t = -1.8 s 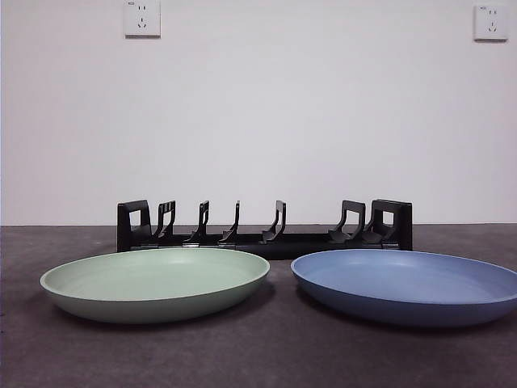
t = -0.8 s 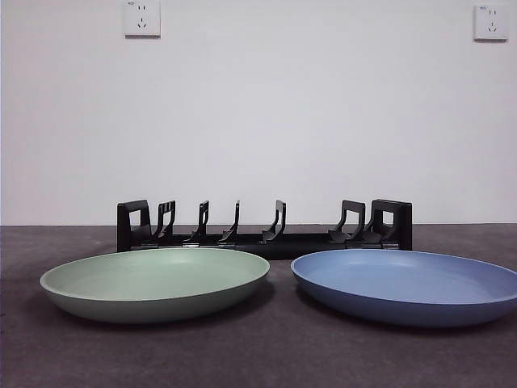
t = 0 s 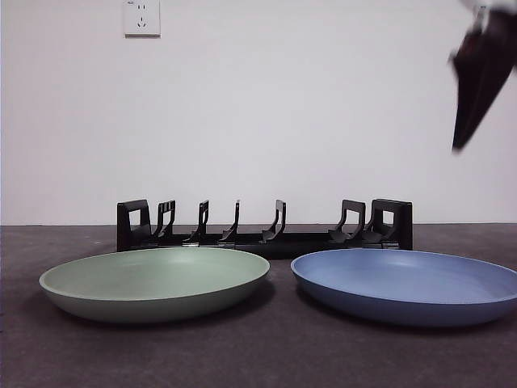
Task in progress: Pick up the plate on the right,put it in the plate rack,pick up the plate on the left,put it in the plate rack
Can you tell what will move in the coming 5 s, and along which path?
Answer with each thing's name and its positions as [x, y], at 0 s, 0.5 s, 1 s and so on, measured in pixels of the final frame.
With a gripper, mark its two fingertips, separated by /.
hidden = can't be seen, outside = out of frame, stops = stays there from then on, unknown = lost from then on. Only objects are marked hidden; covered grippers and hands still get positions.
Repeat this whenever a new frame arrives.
blue plate: [407, 287] [407, 287] [407, 287] [397, 252] [364, 135] [329, 60] [314, 50] [312, 49] [281, 59] [225, 65] [192, 110]
left gripper: outside outside [126, 12]/[132, 6] [141, 31]/[158, 24] [210, 66]/[237, 29] [239, 94]/[261, 28] [250, 81]/[253, 35] [259, 71]/[258, 33] [262, 61]/[259, 36] [232, 38]/[228, 26] [206, 74]/[200, 67]
right gripper: [456, 151]/[515, 166] [453, 218]/[515, 232] [458, 269]/[504, 279] [465, 246]/[477, 250] [445, 125]/[454, 129] [409, 56]/[418, 63] [400, 49]/[403, 72] [391, 42]/[397, 78] outside outside outside

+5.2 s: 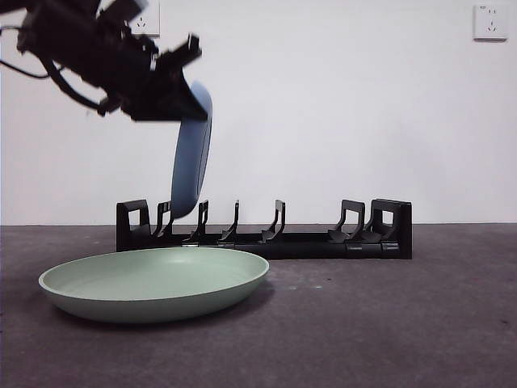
blue plate: [191, 150] [187, 178] [194, 184] stops
green plate: [154, 285] [154, 285] [154, 285] [154, 285] [154, 285] [154, 285] [154, 285] [150, 285] [143, 285] [170, 248] [256, 99]
left gripper: [207, 118]/[201, 112] [206, 154]/[201, 148] [211, 167]/[210, 159] [176, 145]/[210, 140] [114, 45]/[149, 28] outside outside outside outside outside [172, 53]/[196, 25]
right gripper: outside outside outside outside [331, 16]/[382, 46] [237, 197]/[300, 222] [221, 243]/[284, 261] [228, 265]/[264, 276] [238, 275]/[247, 277] [263, 219]/[272, 221] [342, 90]/[351, 95]

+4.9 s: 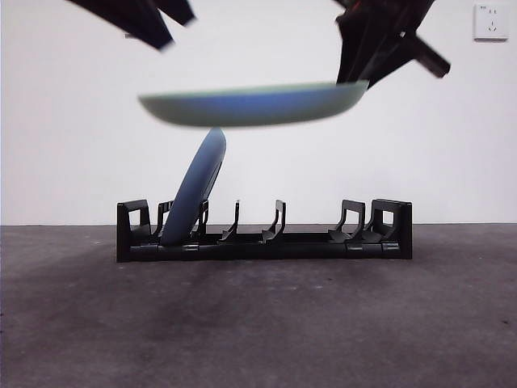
green plate: [254, 104] [274, 62] [271, 56] [271, 61] [284, 54] [291, 36] [289, 94] [274, 146] [271, 179] [270, 187] [274, 189]
left gripper: [166, 47]/[191, 21] [211, 97]/[235, 52] [228, 75]/[232, 42] [244, 65]/[243, 39] [279, 44]/[275, 23] outside [313, 57]/[307, 48] [301, 117]/[295, 109] [300, 151]/[294, 143] [299, 164]/[293, 156] [300, 171]/[302, 162]
right gripper: [339, 94]/[348, 98] [359, 65]/[367, 72] [359, 61]/[362, 75] [349, 47]/[364, 79] [343, 0]/[394, 37] outside outside outside outside outside outside

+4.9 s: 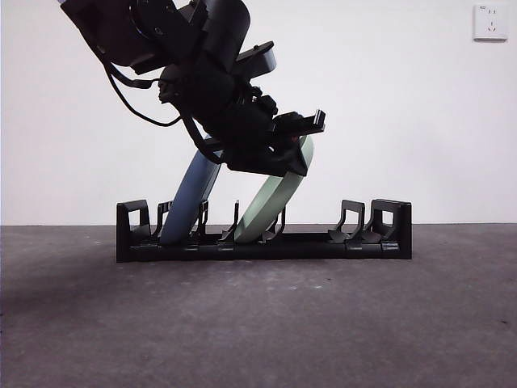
left gripper: [306, 174]/[302, 163] [277, 160]/[302, 156] [224, 52]/[233, 47] outside outside outside outside outside outside outside outside

